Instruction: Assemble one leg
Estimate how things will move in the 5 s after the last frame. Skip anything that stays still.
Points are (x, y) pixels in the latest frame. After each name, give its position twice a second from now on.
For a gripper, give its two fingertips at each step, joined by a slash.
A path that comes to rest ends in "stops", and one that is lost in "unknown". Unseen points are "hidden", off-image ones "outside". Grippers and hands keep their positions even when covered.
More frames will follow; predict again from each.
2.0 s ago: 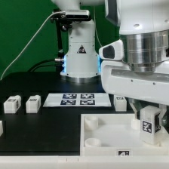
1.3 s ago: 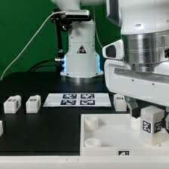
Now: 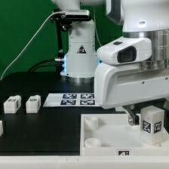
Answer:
gripper: (137, 124)/(162, 118) (142, 123)/(156, 120) (143, 122)/(160, 122) (148, 120)/(160, 125) (147, 120)/(161, 125) (138, 123)/outside (137, 125)/(167, 120) (142, 125)/(159, 121) (144, 124)/(158, 122) (144, 123)/(160, 125) (149, 122)/(159, 126)

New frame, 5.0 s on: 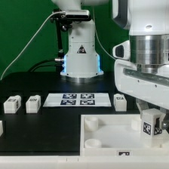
gripper: (149, 122)/(159, 126) (144, 120)/(166, 128) (137, 122)/outside (134, 126)/(166, 121) (138, 126)/(161, 122) (142, 124)/(157, 123) (145, 123)/(161, 126) (149, 121)/(159, 127) (143, 119)/(166, 130) (138, 122)/outside (135, 126)/(167, 122)

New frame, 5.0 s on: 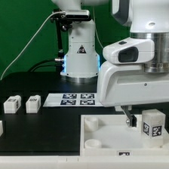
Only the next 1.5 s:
white table leg with tags: (153, 129) (151, 129) (150, 130) (140, 130)
white square tabletop: (123, 136) (121, 136) (120, 136) (114, 133)
gripper: (135, 126)/(167, 122) (144, 125)/(159, 123) (145, 124)/(161, 125) (129, 121)/(143, 126)

